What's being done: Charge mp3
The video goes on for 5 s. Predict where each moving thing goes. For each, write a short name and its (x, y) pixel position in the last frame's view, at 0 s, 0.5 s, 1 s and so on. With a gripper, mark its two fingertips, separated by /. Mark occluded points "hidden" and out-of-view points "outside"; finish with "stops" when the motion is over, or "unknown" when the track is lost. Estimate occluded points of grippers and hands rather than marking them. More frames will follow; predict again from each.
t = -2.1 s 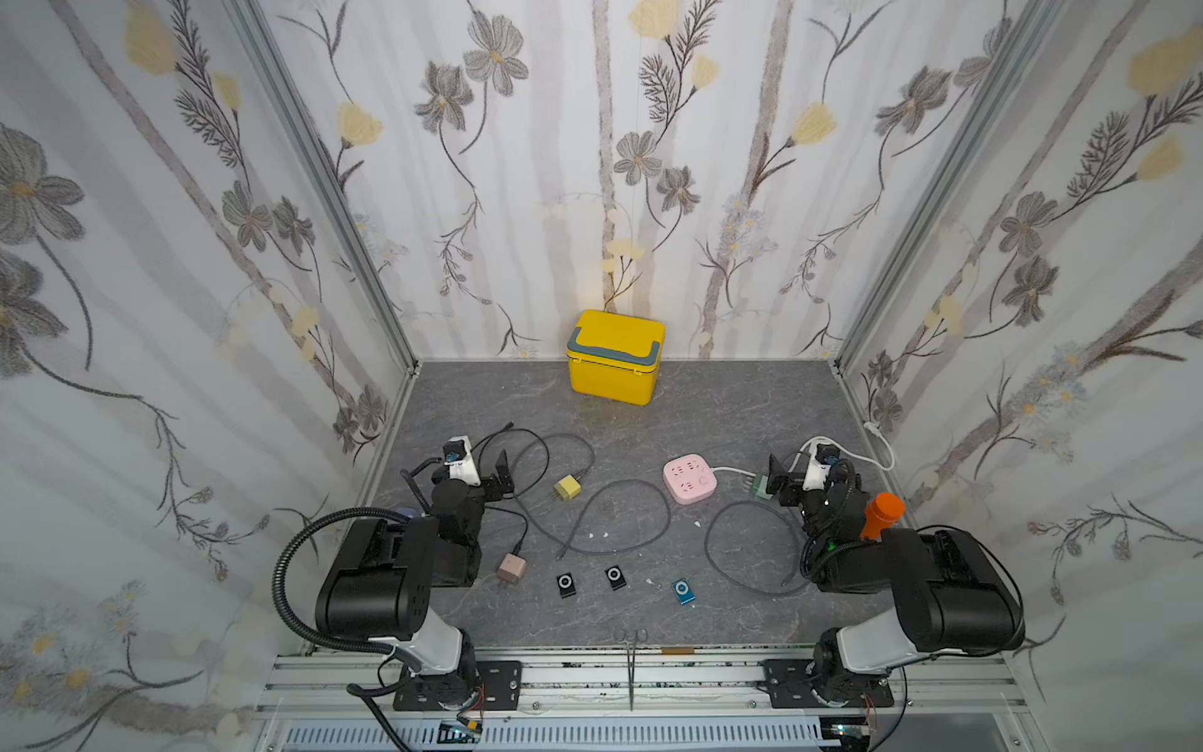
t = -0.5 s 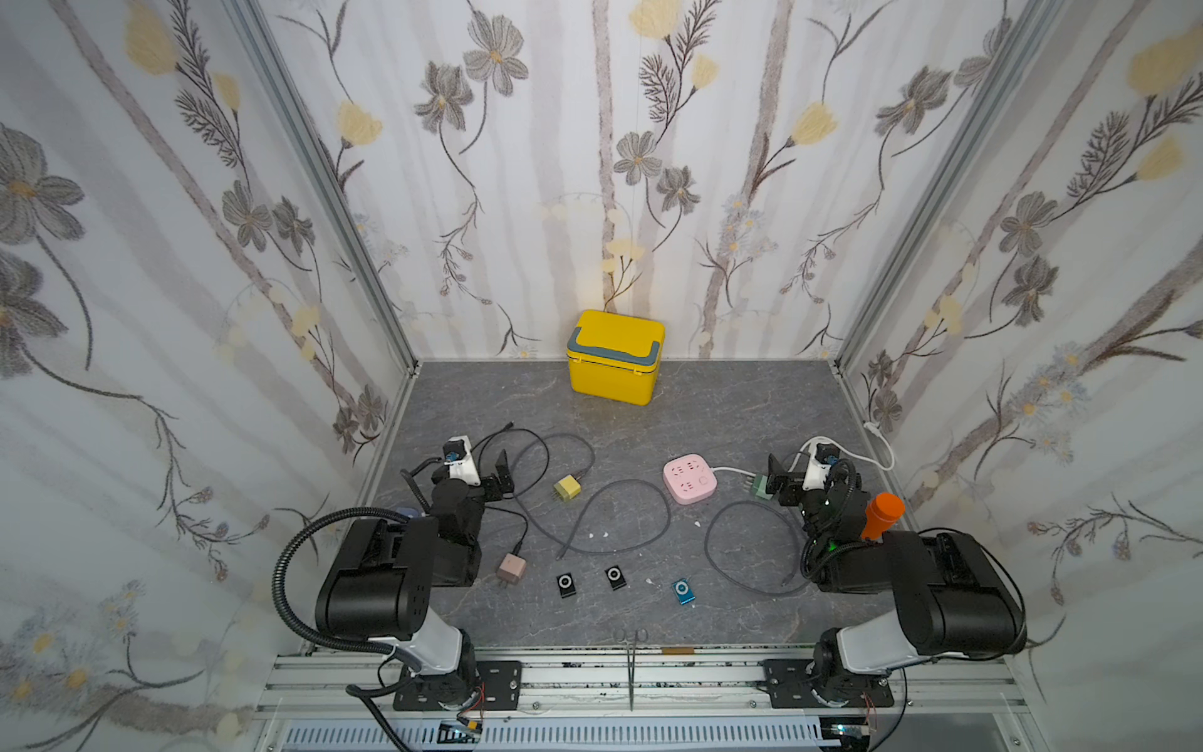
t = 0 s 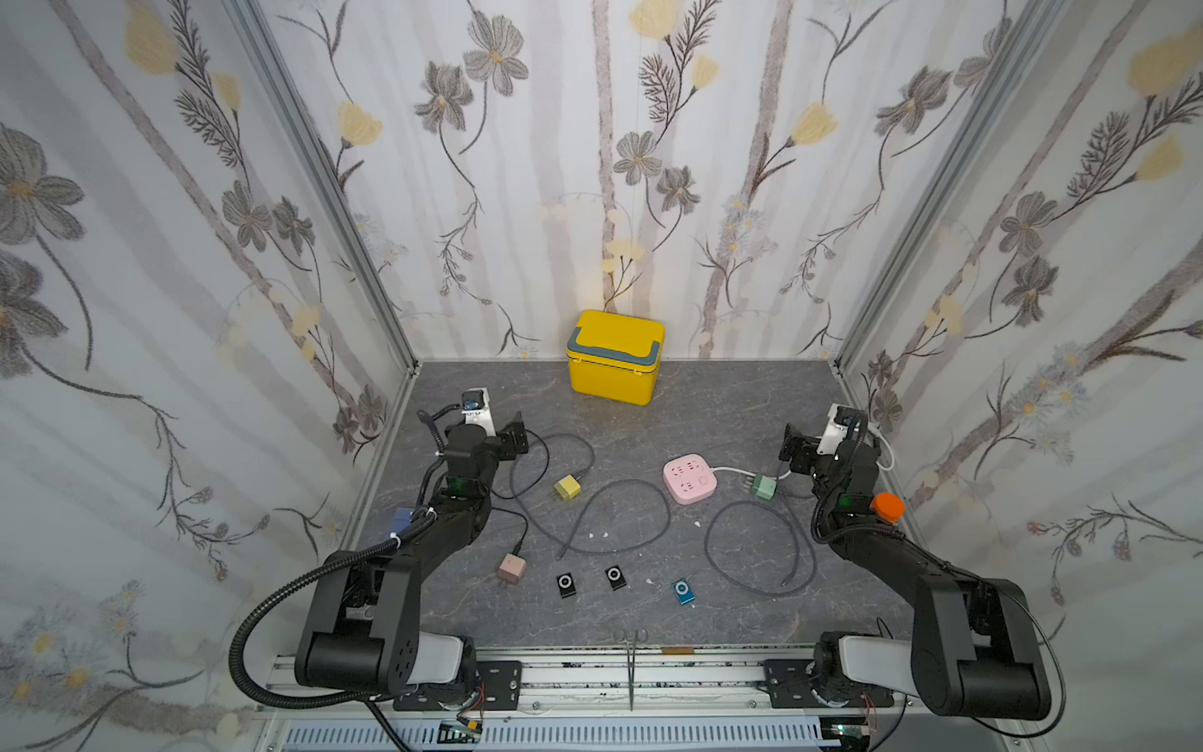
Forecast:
green charger: (763, 485) (765, 487) (763, 487) (765, 488) (773, 491) (774, 491) (774, 492) (773, 493) hidden hidden (724, 504)
gray charging cable: (759, 545) (759, 545) (759, 545) (760, 546) (763, 548) (762, 550) (761, 551) (761, 550) (758, 550) (747, 558) (738, 566)
robot's left gripper: (469, 418)/(516, 415) (512, 414)/(560, 419) (567, 424)/(612, 437) (648, 438)/(687, 460) (673, 437)/(709, 458) (672, 439)/(708, 460) (666, 444)/(702, 465) (661, 441)/(698, 461) (657, 440)/(695, 460) (650, 438)/(688, 457) (646, 447)/(684, 465)
robot's right gripper: (789, 426)/(831, 434) (782, 454)/(816, 469) (773, 466)/(799, 478) (778, 469)/(789, 474) (794, 478)/(795, 478) (794, 479)/(797, 480) (775, 480)/(800, 489) (765, 481)/(790, 490) (753, 484)/(776, 490) (739, 499)/(760, 501) (715, 508)/(737, 506)

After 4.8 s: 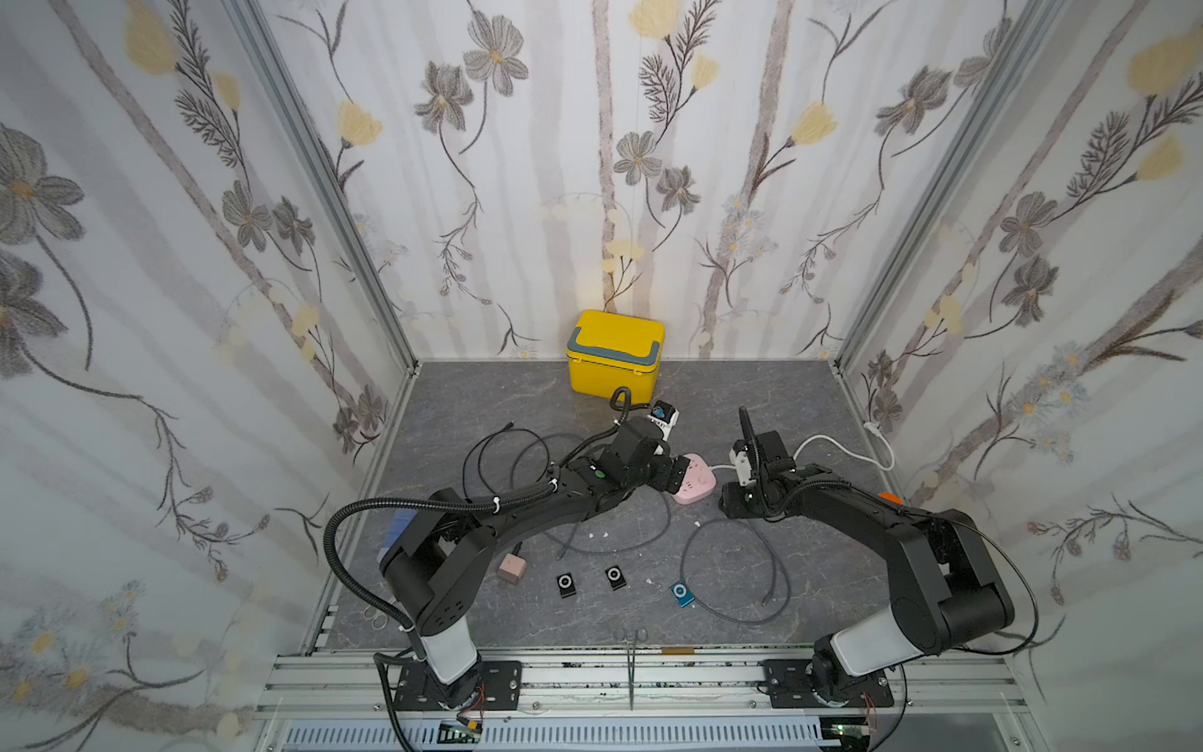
green charger: (726, 504) (721, 505) (719, 506) (720, 506) (720, 504) (720, 503) (721, 494) (719, 484) (712, 464) (712, 459) (697, 457)
gray charging cable: (739, 566) (738, 567) (737, 568) (737, 568) (737, 568) (736, 565) (733, 557) (730, 545) (725, 524) (725, 511) (730, 506)
robot's left gripper: (649, 443)/(686, 461) (643, 455)/(680, 471) (661, 474)/(687, 505) (702, 478)/(717, 515) (714, 486)/(723, 520) (714, 495)/(722, 521) (709, 498)/(715, 514) (710, 480)/(718, 497) (703, 459)/(712, 476) (704, 455)/(713, 473) (681, 451)/(692, 468)
robot's right gripper: (723, 505)/(743, 504) (709, 510)/(732, 507) (730, 478)/(755, 480) (752, 464)/(773, 469) (753, 461)/(772, 466) (754, 461)/(773, 465) (750, 473)/(768, 478) (734, 485)/(751, 490) (724, 487)/(742, 489) (731, 483)/(750, 484) (779, 462)/(790, 465)

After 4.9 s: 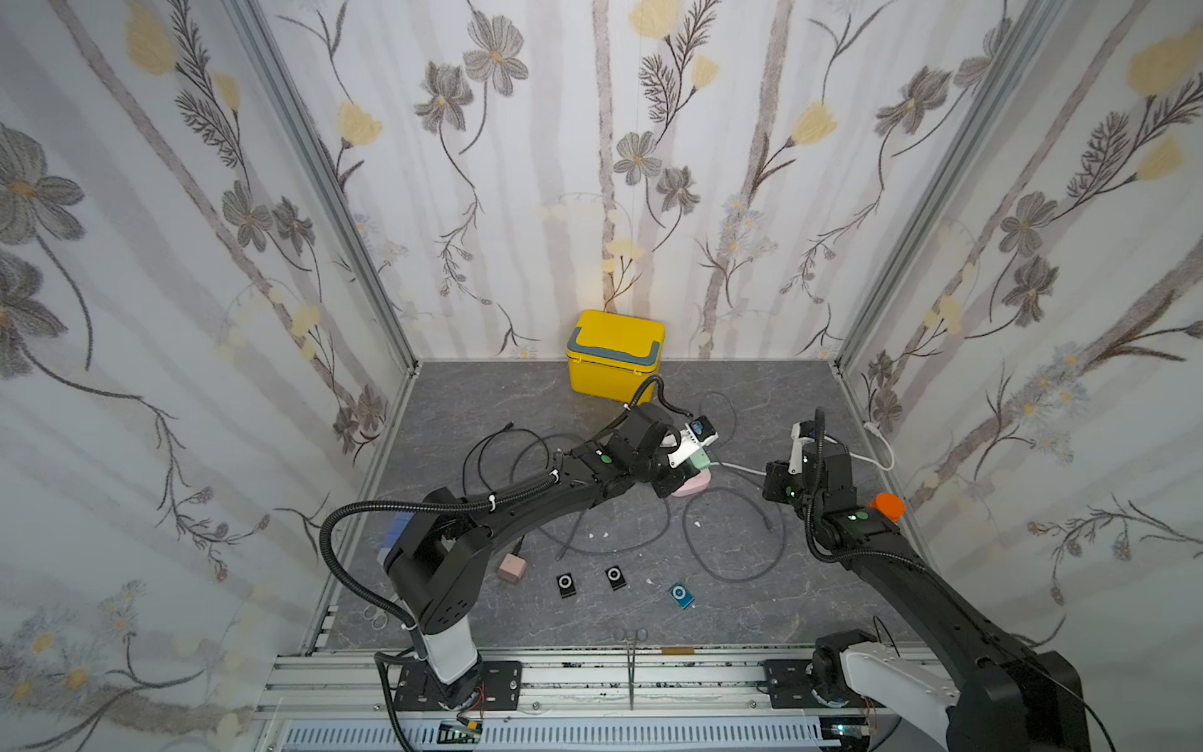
robot's left gripper: (686, 454)/(697, 471) (677, 444)/(689, 461) (678, 449)/(688, 467) (685, 458)/(694, 477) (689, 462)/(698, 481) (679, 450)/(689, 468) (684, 458)/(694, 477) (687, 462)/(696, 481) (679, 456)/(689, 474) (676, 441)/(687, 460) (673, 432)/(685, 450)
robot's right gripper: (768, 466)/(778, 468) (749, 459)/(767, 461) (718, 473)/(730, 473) (708, 438)/(722, 438) (697, 438)/(705, 438) (719, 441)/(720, 441) (708, 444)/(717, 443) (694, 442)/(701, 441) (705, 437)/(706, 437) (739, 467)/(740, 467) (753, 452)/(772, 453)

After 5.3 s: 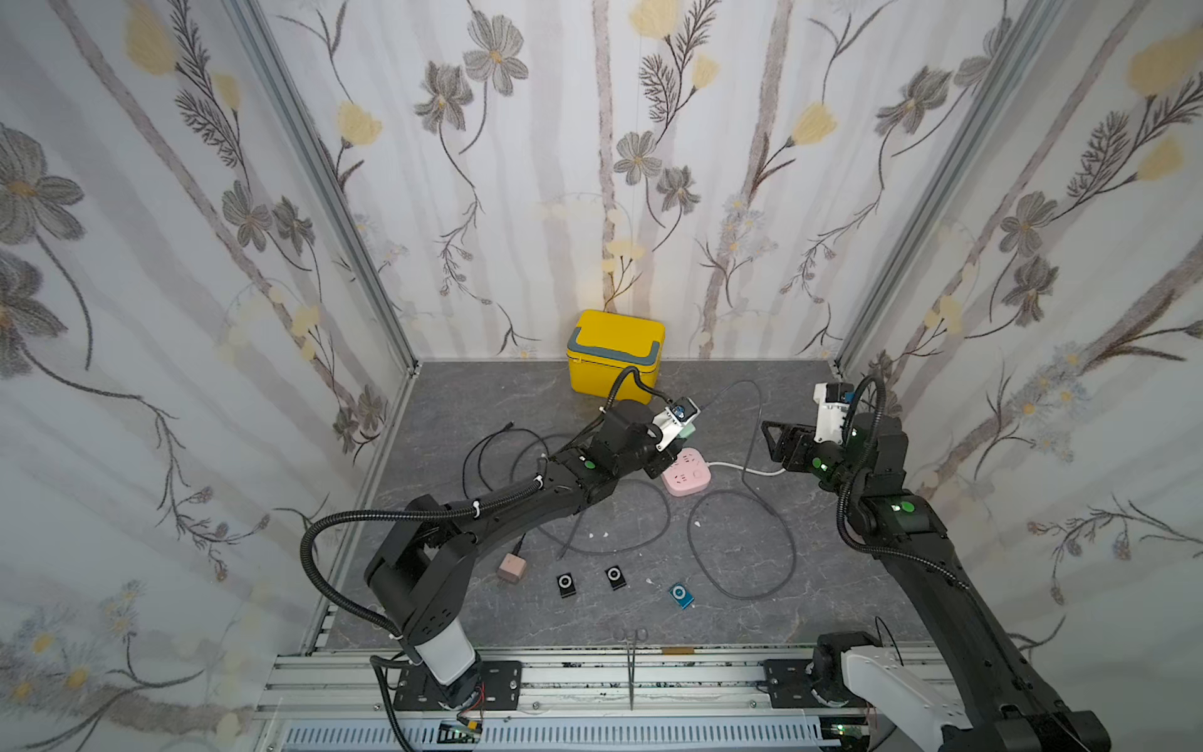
green charger: (684, 429) (687, 428) (692, 435) (694, 444) (695, 446) (695, 445) (708, 438) (707, 437) hidden hidden hidden
gray charging cable: (741, 504) (741, 505) (743, 508) (746, 513) (748, 515) (748, 515) (752, 520) stops
robot's left gripper: (669, 422)/(682, 439) (673, 418)/(686, 435) (681, 428)/(692, 447) (687, 433)/(698, 453) (690, 433)/(700, 452) (688, 425)/(703, 450) (665, 416)/(689, 449) (598, 404)/(631, 425) (563, 412)/(596, 424) stops
robot's right gripper: (764, 424)/(793, 427) (738, 434)/(759, 434) (710, 433)/(726, 435) (698, 435)/(711, 436) (696, 436)/(704, 436) (700, 436)/(704, 436) (710, 429)/(716, 428) (711, 428)/(719, 428) (691, 435)/(699, 434) stops

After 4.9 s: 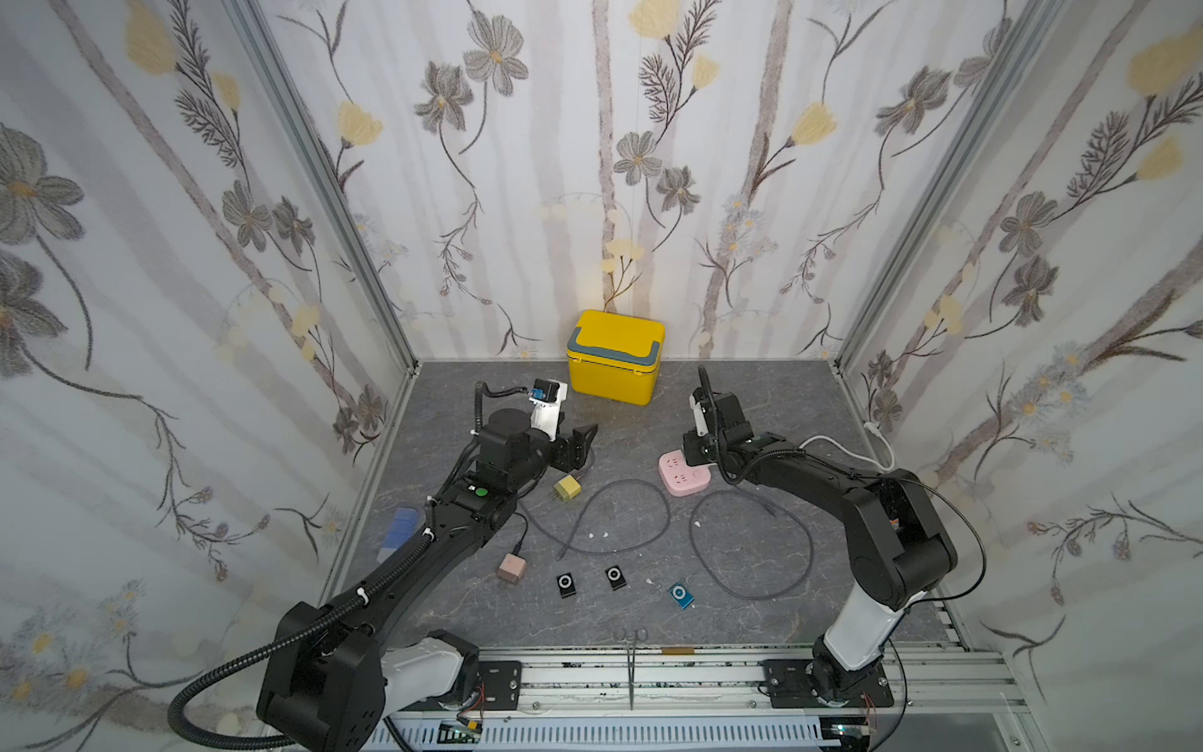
robot's right gripper: (689, 441)/(697, 440) (692, 440)/(700, 439) (690, 443)/(697, 442) (690, 442)/(697, 441) (690, 442)/(698, 440) (687, 444)/(695, 443) (686, 448)/(694, 446) (687, 447)/(694, 445) (683, 445)/(702, 440) (673, 454)/(697, 447) (665, 467)/(689, 459)

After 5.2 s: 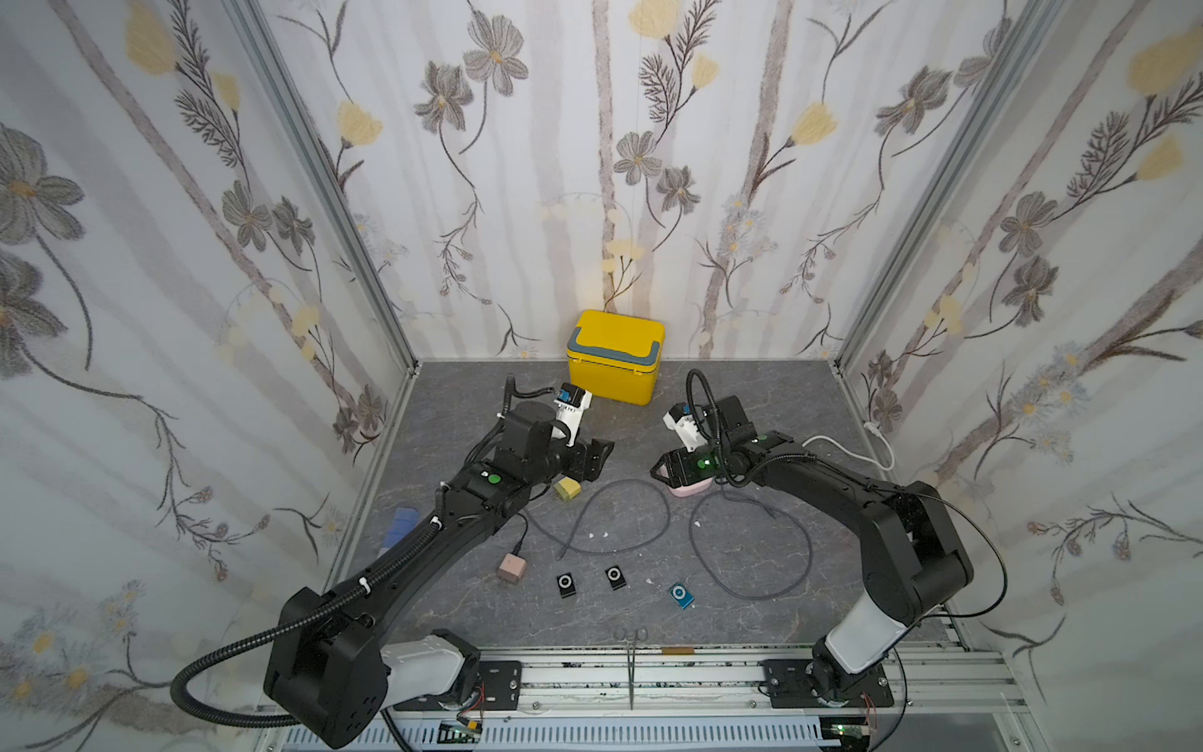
robot's left gripper: (580, 431)/(612, 445) (567, 426)/(604, 440) (592, 431)/(628, 449) (645, 478)/(672, 501) (680, 496)/(700, 513) (685, 506)/(702, 518) (694, 508)/(700, 511) (688, 513)/(689, 514) (699, 494)/(701, 495) stops
robot's right gripper: (653, 473)/(675, 465) (626, 466)/(639, 460) (662, 445)/(678, 435) (756, 452)/(782, 456) (779, 478)/(800, 486) (779, 476)/(797, 483) (778, 476)/(795, 483) (771, 479)/(790, 487) (747, 471)/(766, 480) (733, 474)/(752, 486) (738, 461)/(753, 482)

